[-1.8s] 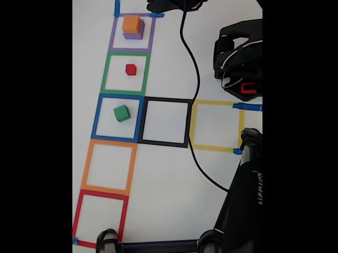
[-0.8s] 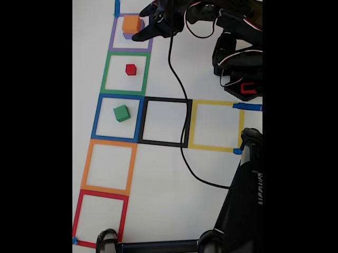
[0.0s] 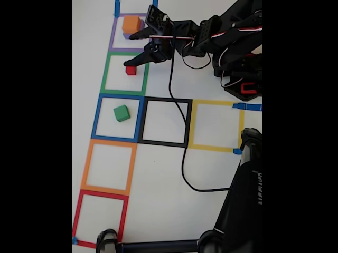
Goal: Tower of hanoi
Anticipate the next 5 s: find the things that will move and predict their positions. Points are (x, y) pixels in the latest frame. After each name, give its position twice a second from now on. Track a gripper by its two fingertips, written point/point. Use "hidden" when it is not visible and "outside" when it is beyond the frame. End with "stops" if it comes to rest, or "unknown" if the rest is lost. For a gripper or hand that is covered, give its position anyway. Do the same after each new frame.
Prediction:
small red cube: (131, 70) (131, 70) (131, 70) (131, 70) (129, 69) (125, 68) (120, 62) (123, 47) (123, 54) (119, 76) (116, 95)
black robot gripper: (129, 37)/(124, 64) (135, 50)/(130, 75) (134, 55)/(130, 78) (133, 59)/(130, 80) (130, 62)/(128, 80) (125, 62)/(123, 74) (120, 56)/(118, 67) (122, 40)/(122, 54) (122, 46)/(123, 61) (117, 70)/(119, 83) (114, 88)/(117, 101)

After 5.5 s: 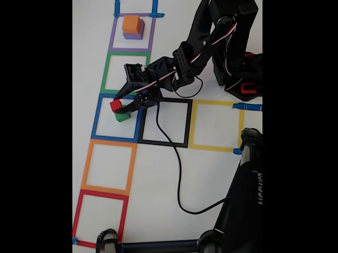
black robot gripper: (114, 99)/(116, 112) (116, 101)/(118, 113) (117, 102)/(119, 114) (117, 102)/(121, 119) (109, 101)/(112, 117) (112, 74)/(114, 82) (142, 14)/(142, 18) outside outside outside outside

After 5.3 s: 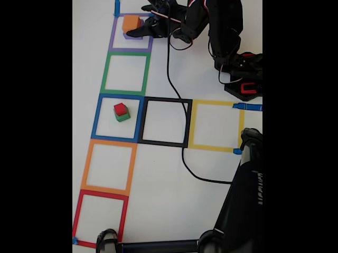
orange cube: (132, 25) (132, 25) (129, 26) (124, 26) (124, 22) (130, 9) (130, 30) (132, 55) (132, 64) (128, 67) (127, 69)
black robot gripper: (142, 8)/(127, 34) (137, 13)/(124, 37) (134, 17)/(124, 34) (128, 18)/(119, 35) (130, 12)/(121, 30) (136, 0)/(130, 16) (135, 20)/(129, 39) (135, 44)/(131, 64) (134, 54)/(130, 72) (130, 58)/(127, 76) (128, 59)/(125, 78)

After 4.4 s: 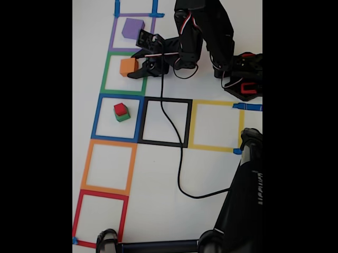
black robot gripper: (131, 57)/(127, 75) (129, 59)/(125, 78) (127, 56)/(124, 76) (126, 44)/(124, 54) (142, 25)/(141, 33) (158, 9)/(158, 16) (151, 29)/(152, 36) (133, 65)/(136, 83) (125, 81)/(130, 107) (119, 87)/(126, 113) (116, 95)/(123, 120)

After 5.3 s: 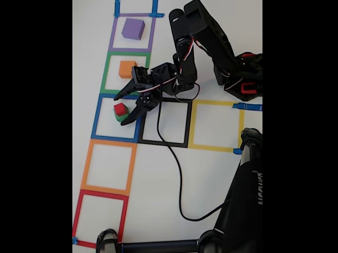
small red cube: (120, 110) (120, 110) (119, 109) (115, 108) (112, 91) (120, 50) hidden hidden (133, 5) (132, 11) (131, 18)
black robot gripper: (114, 99)/(121, 124) (116, 101)/(121, 121) (115, 102)/(119, 118) (111, 102)/(114, 115) (110, 84)/(111, 97) (119, 43)/(117, 58) (134, 14)/(131, 24) (150, 0)/(145, 0) (136, 0)/(128, 8) (134, 6)/(126, 17) (132, 12)/(125, 23)

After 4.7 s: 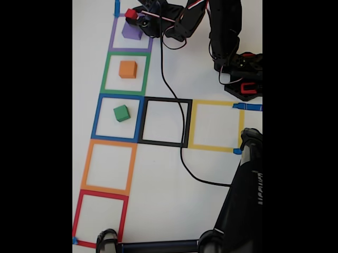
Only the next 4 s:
small red cube: (131, 15) (130, 20) (132, 23) stops
black robot gripper: (133, 9)/(126, 20) (132, 14)/(125, 25) (133, 17)/(126, 28) (133, 17)/(123, 33) (123, 4)/(118, 13) (130, 4)/(128, 11) (162, 0)/(162, 0) (143, 30)/(144, 36) (130, 74)/(135, 95)

